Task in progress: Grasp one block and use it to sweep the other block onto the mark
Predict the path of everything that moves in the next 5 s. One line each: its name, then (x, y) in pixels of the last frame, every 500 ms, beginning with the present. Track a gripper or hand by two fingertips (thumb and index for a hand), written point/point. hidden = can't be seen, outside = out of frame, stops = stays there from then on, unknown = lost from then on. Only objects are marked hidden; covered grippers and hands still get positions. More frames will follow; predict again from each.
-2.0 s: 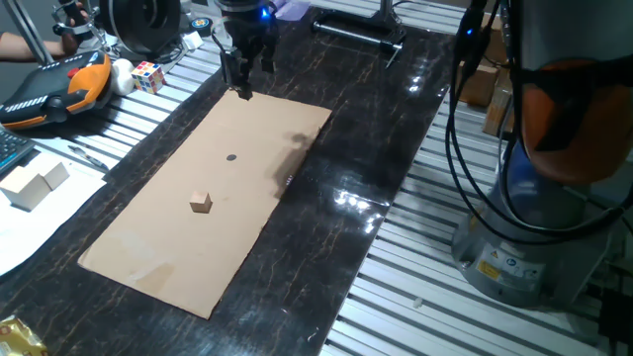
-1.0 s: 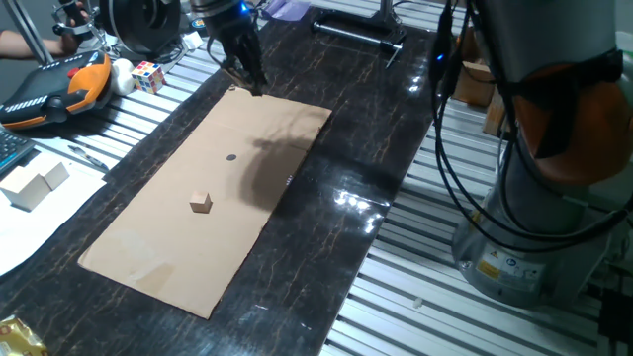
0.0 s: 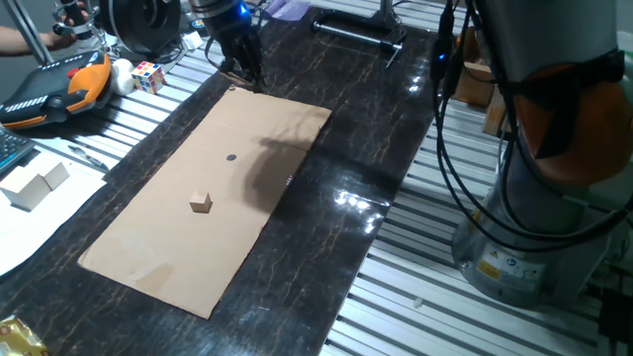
small wooden block: (201, 202) (201, 202) (201, 202) (201, 202) (201, 202) (201, 202) (201, 202) (201, 202) (201, 201) (201, 201) (210, 185)
operator's hand: (74, 30)/(82, 11) (65, 2)/(74, 0) outside outside outside (41, 25)/(49, 12) (34, 19)/(40, 10) outside outside outside outside
gripper: (260, 88)/(260, 88) (260, 88)/(260, 88) (256, 90)/(259, 88) (216, 117)/(233, 100) (199, 156)/(222, 133) (186, 186)/(210, 159) (183, 192)/(204, 163) (181, 201)/(201, 172) (190, 207)/(204, 185) (196, 204)/(205, 189) (201, 185)/(206, 174)

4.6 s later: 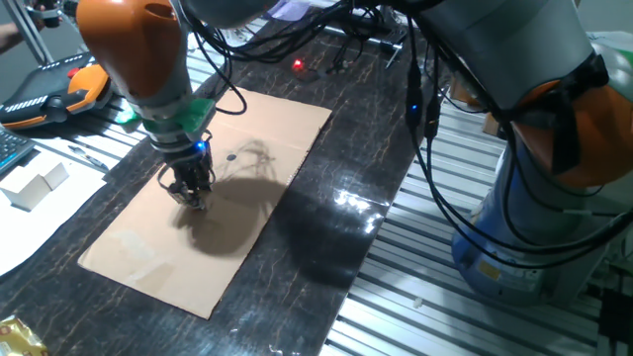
small wooden block: (201, 201) (213, 181) (224, 161) (230, 150) stops
operator's hand: outside outside outside (51, 4)/(59, 0) (48, 6)/(56, 1) (45, 10)/(53, 2) stops
gripper: (198, 202)/(204, 190) (203, 178)/(208, 167) (218, 156)/(224, 145) (229, 149)/(236, 138) (218, 157)/(228, 148) (218, 157)/(227, 148) (221, 152)/(230, 143) (219, 153)/(228, 145) (222, 153)/(231, 145) (222, 154)/(233, 144) (216, 154)/(232, 140)

